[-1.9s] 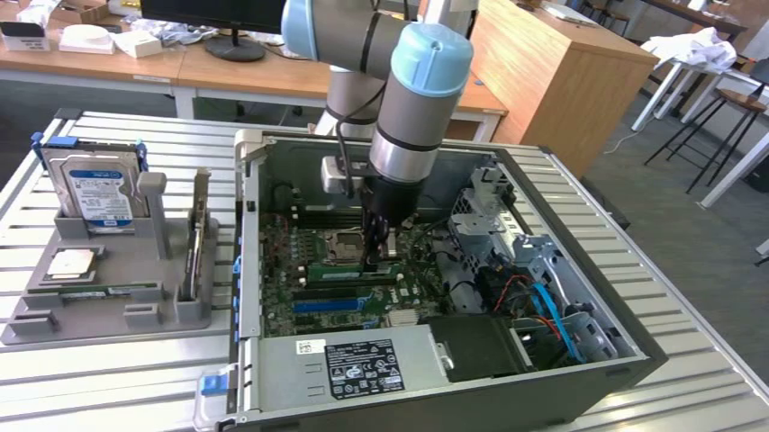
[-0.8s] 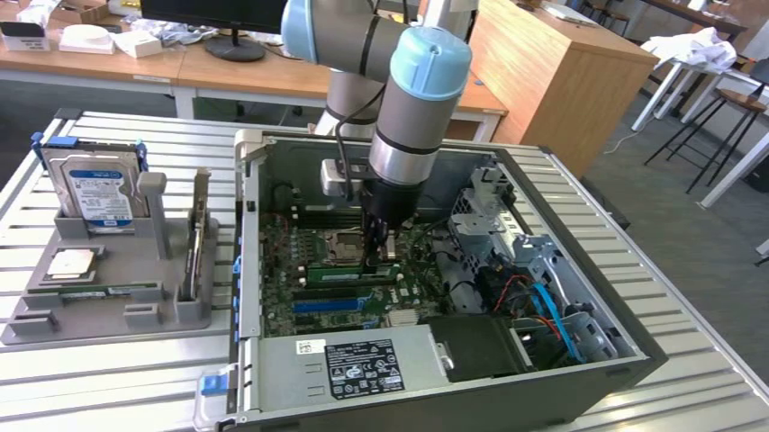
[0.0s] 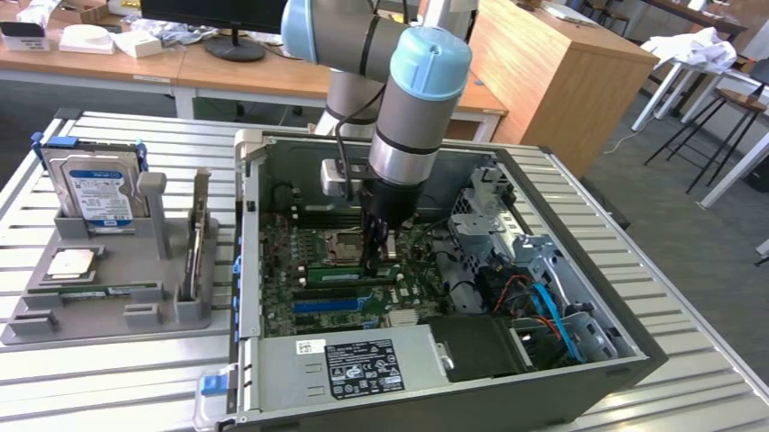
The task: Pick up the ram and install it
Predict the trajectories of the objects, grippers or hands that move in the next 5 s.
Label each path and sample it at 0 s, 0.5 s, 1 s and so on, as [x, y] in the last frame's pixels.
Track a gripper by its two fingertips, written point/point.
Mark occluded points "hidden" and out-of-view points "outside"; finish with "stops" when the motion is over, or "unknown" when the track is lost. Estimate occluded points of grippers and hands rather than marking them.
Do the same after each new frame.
black gripper: [369, 277]/[369, 269] [370, 278]/[369, 266] [371, 275]/[370, 263] [372, 271]/[371, 259] [374, 265]/[373, 253] [376, 260]/[374, 248] [377, 254]/[376, 242] [379, 251]/[378, 239] [380, 247]/[379, 235] [381, 242]/[380, 230] [382, 238]/[381, 226]

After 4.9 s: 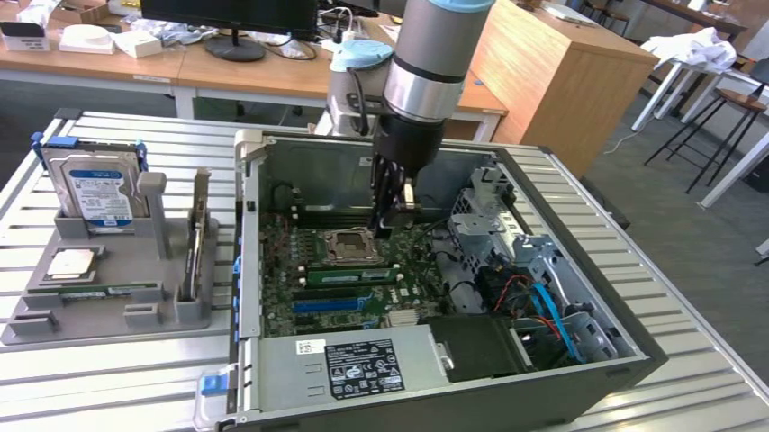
black gripper: [382, 239]/[381, 227] [383, 233]/[382, 221] [385, 228]/[384, 216] [387, 223]/[386, 211] [389, 218]/[387, 206] [390, 213]/[389, 201] [392, 208]/[391, 196] [393, 203]/[392, 191] [394, 200]/[393, 188] [395, 197]/[394, 185] [396, 194]/[395, 182]

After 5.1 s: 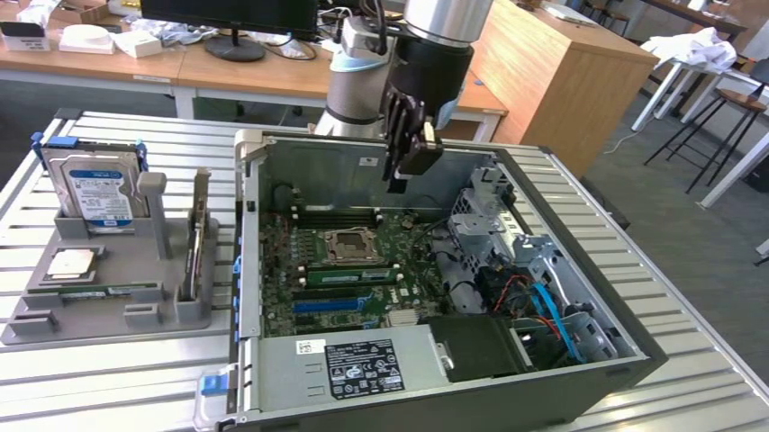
black gripper: [396, 193]/[395, 181] [397, 191]/[396, 179] [397, 190]/[396, 179] [396, 190]/[395, 180] [396, 188]/[395, 181] [396, 187]/[395, 182] [398, 186]/[398, 182] [403, 186]/[403, 182] [408, 186]/[408, 182] [413, 187]/[413, 183] [415, 188]/[415, 184]

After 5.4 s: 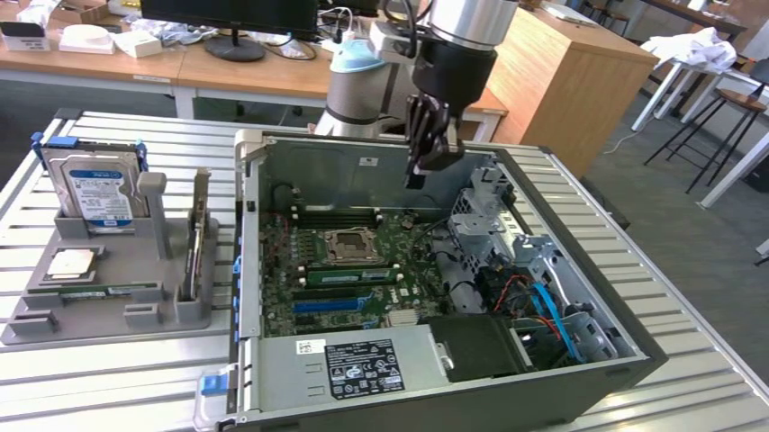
black gripper: [415, 188]/[415, 185] [414, 192]/[414, 189] [412, 196]/[412, 192] [411, 198]/[411, 194] [410, 201]/[410, 197] [409, 204]/[409, 200] [408, 207]/[408, 204] [407, 211]/[407, 207] [406, 215]/[406, 211] [405, 219]/[405, 215] [404, 222]/[404, 218]

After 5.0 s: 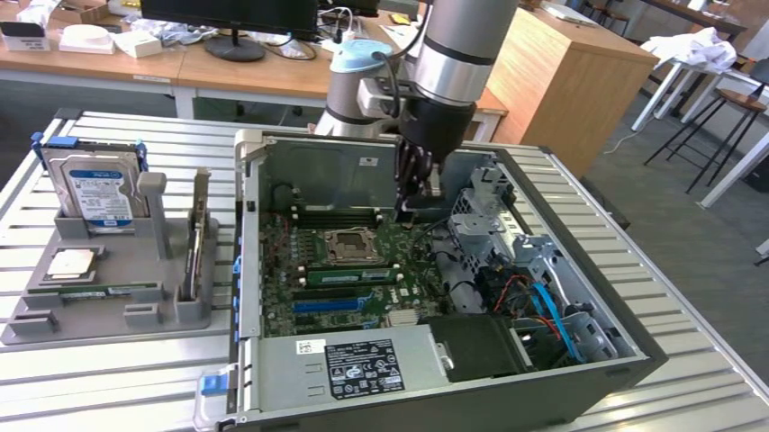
black gripper: [404, 222]/[404, 218] [402, 226]/[402, 222] [401, 229]/[401, 226] [400, 232]/[400, 229] [399, 235]/[399, 232] [398, 238]/[398, 235] [396, 241]/[396, 238] [396, 243]/[396, 240] [395, 246]/[395, 242] stops

